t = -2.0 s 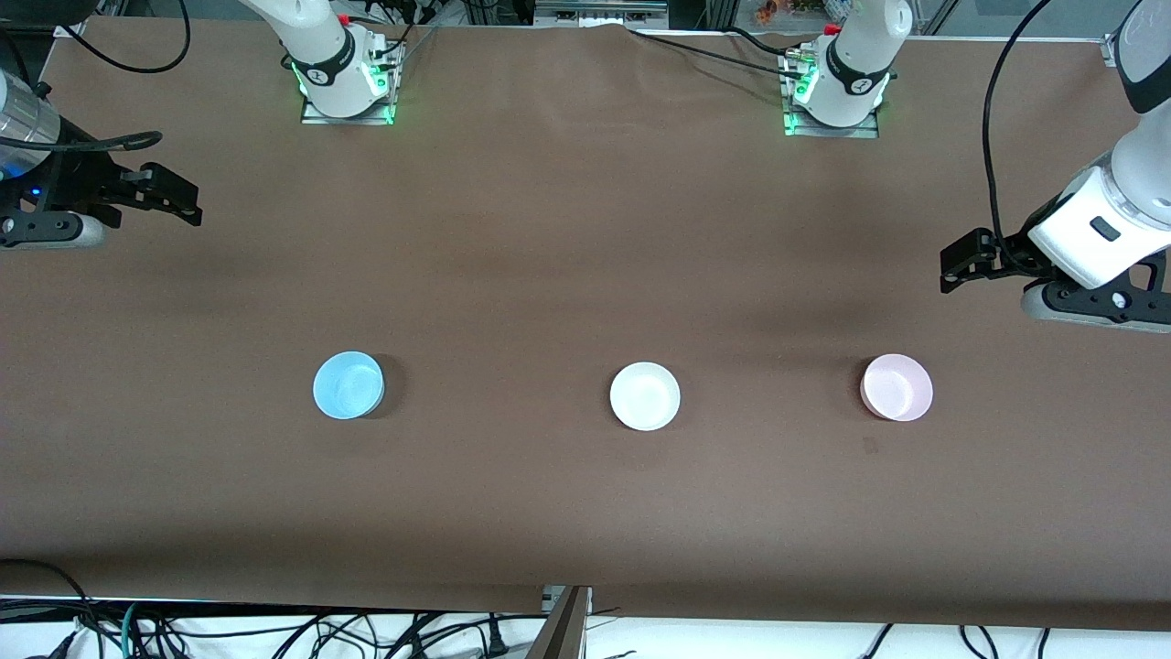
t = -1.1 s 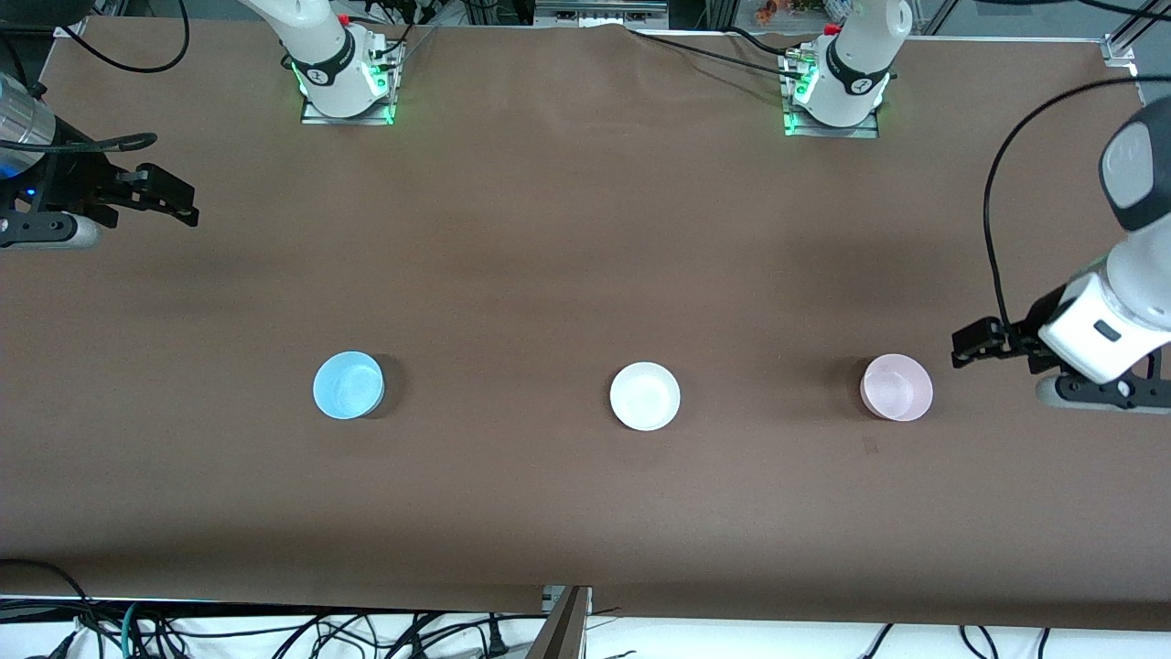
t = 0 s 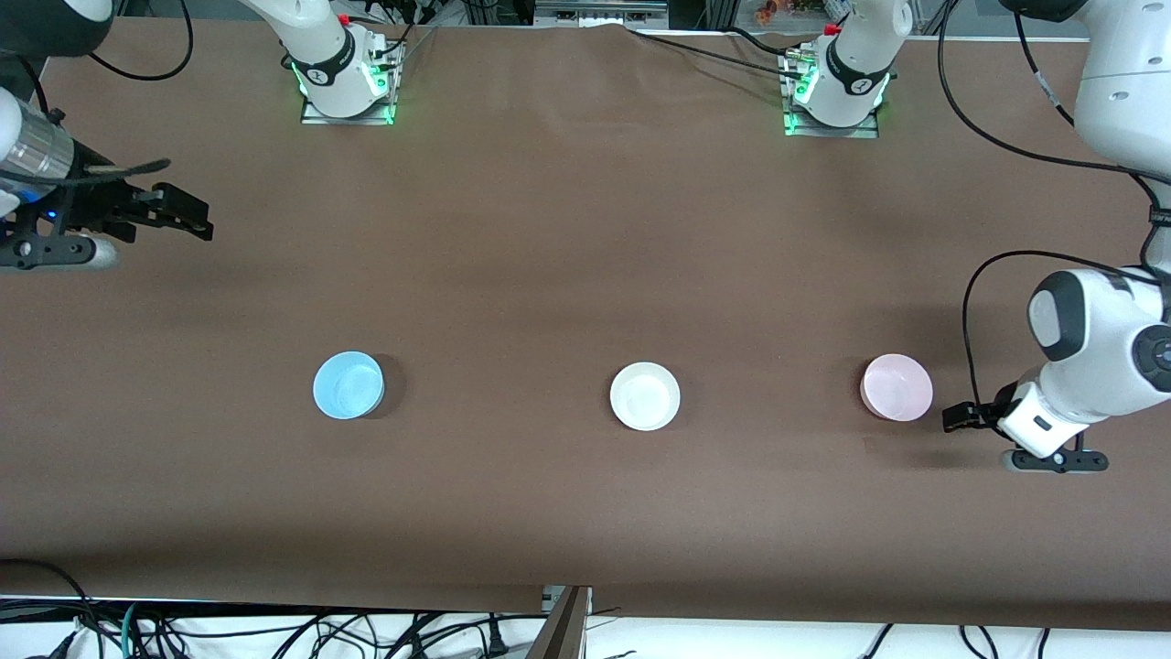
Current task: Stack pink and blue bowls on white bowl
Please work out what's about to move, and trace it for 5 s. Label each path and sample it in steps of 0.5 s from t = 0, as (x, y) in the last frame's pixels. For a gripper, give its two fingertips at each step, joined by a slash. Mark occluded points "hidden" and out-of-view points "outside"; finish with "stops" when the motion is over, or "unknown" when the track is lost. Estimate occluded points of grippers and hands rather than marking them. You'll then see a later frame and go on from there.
pink bowl: (897, 386) (897, 386) (897, 386) (897, 386) (900, 384) (887, 382) (813, 390) (736, 385) (658, 378) (645, 390) (646, 392)
blue bowl: (348, 384) (348, 384) (348, 384) (348, 384) (348, 384) (348, 384) (348, 384) (352, 386) (358, 388) (385, 390) (401, 390)
robot's left gripper: (947, 428)/(1000, 428) (931, 416)/(981, 417) (927, 397)/(978, 397) (909, 379)/(956, 378) (918, 382)/(933, 382) (917, 387)/(919, 387) (843, 394)/(844, 393) (733, 361)/(735, 361) (675, 365)/(677, 364) (663, 378)/(665, 377) (665, 379)/(666, 378)
robot's right gripper: (137, 237)/(207, 235) (165, 261)/(231, 260) (171, 270)/(237, 269) (235, 356)/(293, 354) (284, 385)/(333, 383) (300, 375)/(337, 374) (316, 375)/(325, 375) (319, 382)/(320, 382) (324, 383)/(325, 383) (349, 382)/(350, 382) (366, 381)/(367, 381)

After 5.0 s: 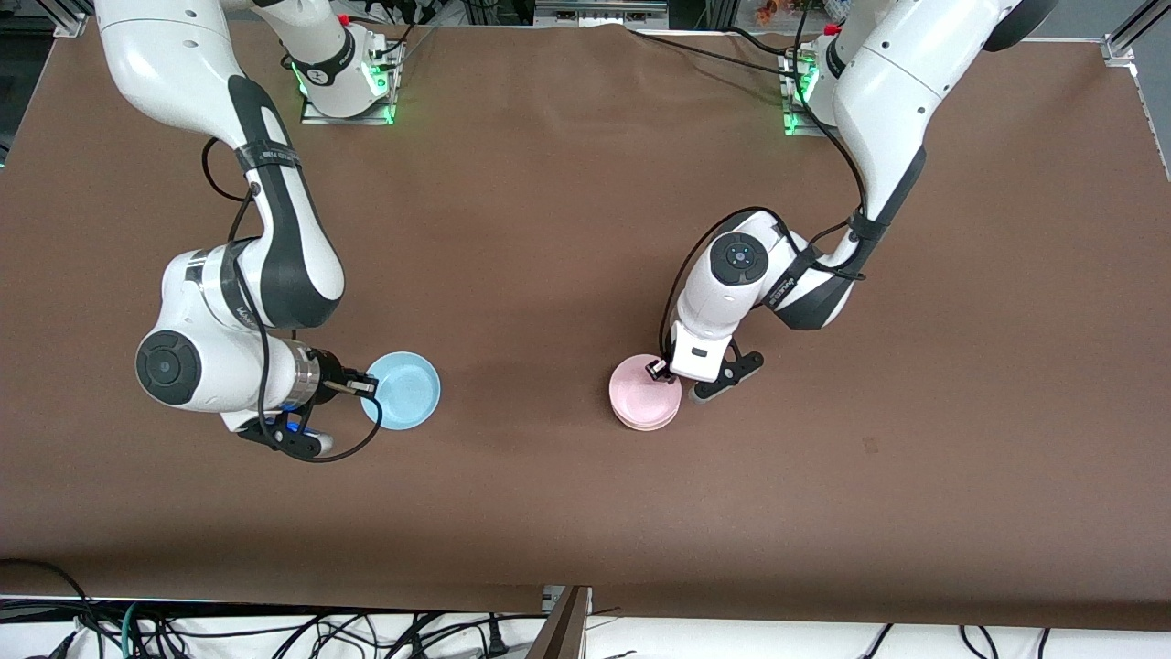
blue bowl: (401, 390) (404, 390) (408, 390) (426, 392) (459, 395) (505, 393) (581, 388) (635, 390) (639, 399) stops
robot's left gripper: (666, 379)/(667, 378) (662, 380)/(664, 380) (653, 390)/(672, 379) (653, 397)/(670, 387) (651, 393)/(667, 384) (662, 410)/(679, 400) (713, 419)/(731, 405) (833, 402)/(855, 388) (919, 401)/(947, 388) (970, 402)/(1000, 396) (954, 395)/(990, 390)
robot's right gripper: (366, 381)/(367, 381) (369, 380)/(370, 380) (372, 380)/(373, 380) (392, 378)/(393, 379) (428, 380)/(429, 380) (454, 377)/(455, 378) (549, 372)/(550, 373) (615, 369)/(616, 370) (617, 376)/(618, 377) (614, 377)/(615, 378) (604, 372)/(622, 387)

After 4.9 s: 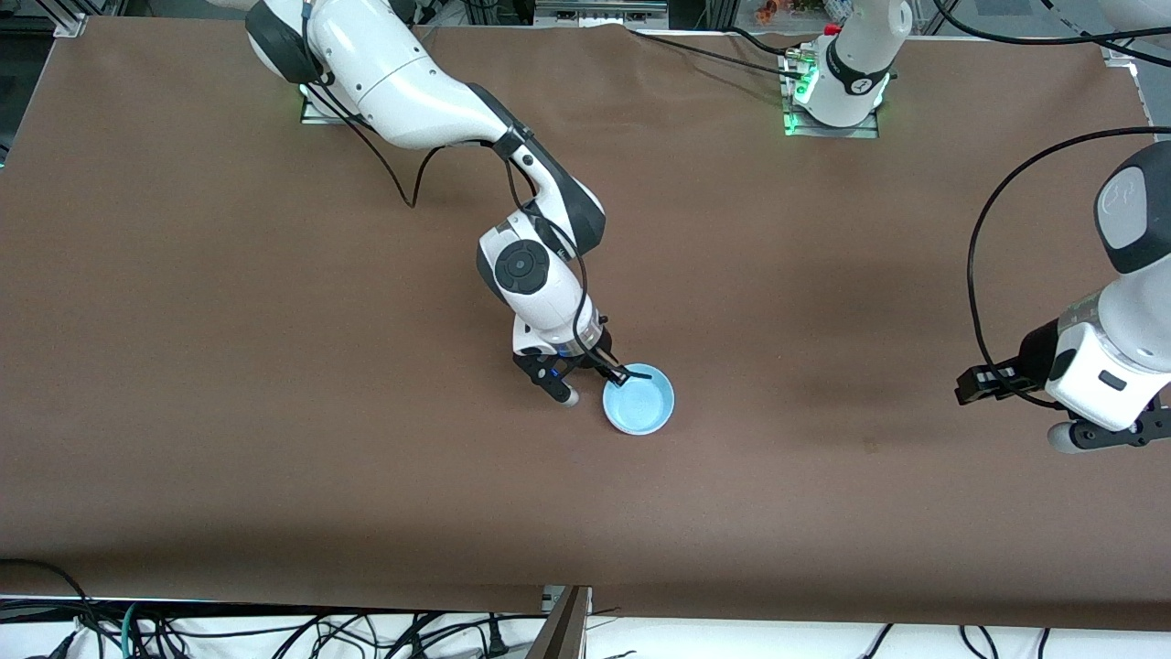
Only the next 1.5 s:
robot's right gripper: (608, 373)/(620, 384) (543, 375)/(585, 405) (339, 342)/(396, 365) (182, 251)/(245, 262)

